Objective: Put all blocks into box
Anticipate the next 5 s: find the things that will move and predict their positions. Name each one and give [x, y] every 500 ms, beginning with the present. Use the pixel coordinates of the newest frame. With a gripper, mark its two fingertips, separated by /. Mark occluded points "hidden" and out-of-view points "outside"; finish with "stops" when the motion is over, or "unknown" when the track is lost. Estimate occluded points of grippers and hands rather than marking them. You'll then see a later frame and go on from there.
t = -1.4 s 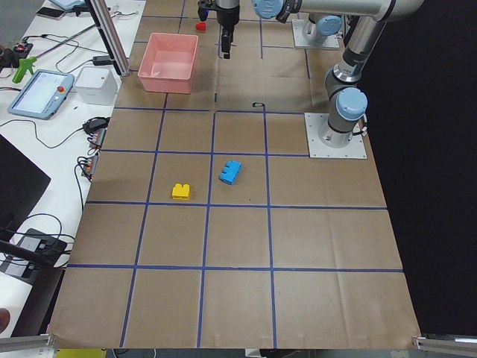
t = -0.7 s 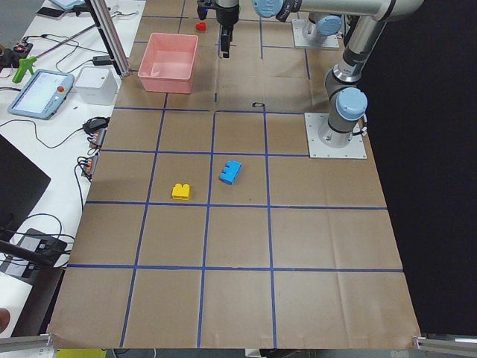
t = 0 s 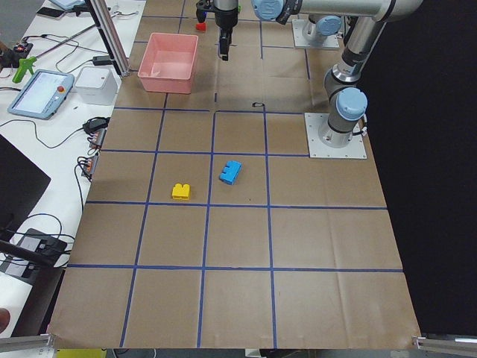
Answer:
robot's left gripper: [225, 61]/[228, 45] [220, 93]/[222, 75] [231, 130]/[232, 109] [243, 136]/[236, 116] [251, 139]/[231, 125] [250, 144]/[226, 136] [246, 154]/[223, 149] [246, 164]/[225, 160] [244, 167]/[224, 163] stops
robot's right gripper: outside outside outside outside outside outside [227, 2]/outside [230, 6]/outside [234, 9]/[232, 1] stops

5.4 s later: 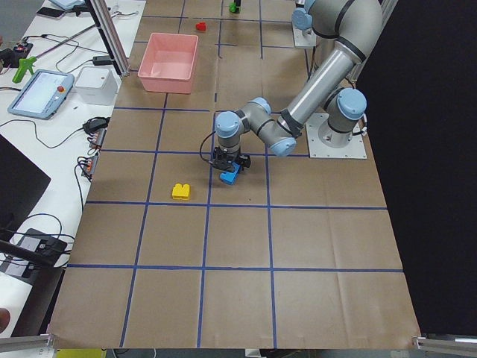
blue block: [230, 172] [230, 173] [230, 173] [228, 172] [220, 162] [209, 148] [180, 110] [152, 73] [159, 75] [166, 76] [174, 77]
robot's left gripper: [242, 170]/[223, 165] [241, 172]/[224, 167] [239, 173]/[227, 169] [238, 172]/[225, 168] [233, 163]/[220, 158] [221, 150]/[209, 142] [188, 116]/[181, 106] [160, 82]/[157, 72] [162, 66]/[158, 57] [170, 63]/[165, 55] [168, 59]/[161, 47]
robot's right gripper: [237, 13]/[236, 5] [236, 12]/[235, 5] [235, 12]/[234, 5] [235, 13]/[234, 6] [236, 13]/[235, 8] [233, 5]/[232, 0] outside outside outside [175, 10]/[170, 6] [172, 12]/[167, 9]

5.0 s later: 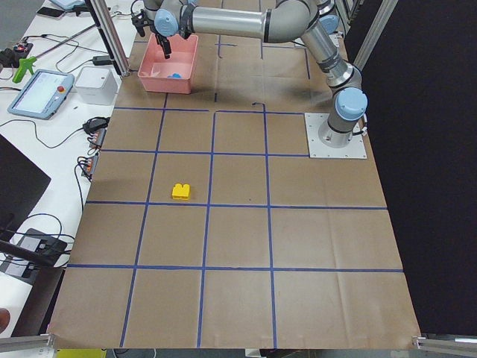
yellow block: [180, 192] [180, 192] [180, 192] [180, 192] [180, 192] [180, 192] [180, 192] [179, 193] [178, 195] [174, 192] [170, 189]
robot's left gripper: [168, 58]/[161, 46] [175, 63]/[165, 49] [175, 95]/[170, 79] [175, 145]/[171, 125] [166, 183]/[167, 162] [170, 195]/[171, 175] [178, 198]/[180, 178] [184, 201]/[185, 183] [184, 198]/[184, 189] [183, 196]/[183, 192] [180, 193]/[180, 190]
robot's right gripper: [171, 13]/[167, 9] [166, 25]/[162, 21] [167, 33]/[161, 28] [171, 27]/[164, 19] [189, 11]/[184, 1] [199, 11]/[199, 2] [198, 21]/[198, 11] [201, 30]/[201, 21] [202, 32]/[202, 23] [203, 33]/[203, 25] [205, 33]/[205, 28]

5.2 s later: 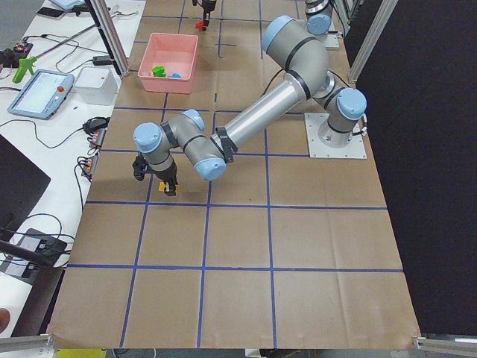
yellow block: [168, 187] [161, 166] [156, 139] [152, 112] [156, 85] [161, 68] [165, 55] [163, 63] [162, 68] stops
red block: [200, 25] [198, 13] [187, 17] [176, 22] hidden hidden [183, 68] stops
robot's left gripper: [178, 190]/[178, 187] [167, 166]/[168, 163] [162, 143]/[162, 141] [159, 119]/[159, 117] [162, 92]/[162, 90] [167, 74]/[166, 72] [170, 58]/[169, 56] [168, 60]/[167, 58] [168, 61]/[163, 49] [169, 53]/[166, 38] [187, 53]/[188, 38]
robot's right gripper: [205, 32]/[205, 28] [201, 17]/[201, 13] [195, 7]/[195, 4] [183, 25]/[181, 23] [172, 39]/[171, 36] [175, 38]/[172, 32] [186, 18]/[184, 11] outside outside outside outside

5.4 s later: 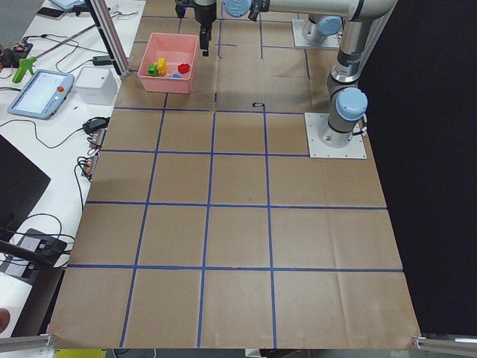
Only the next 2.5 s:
robot's left gripper: [211, 59]/[214, 45] [225, 60]/[228, 45] stops

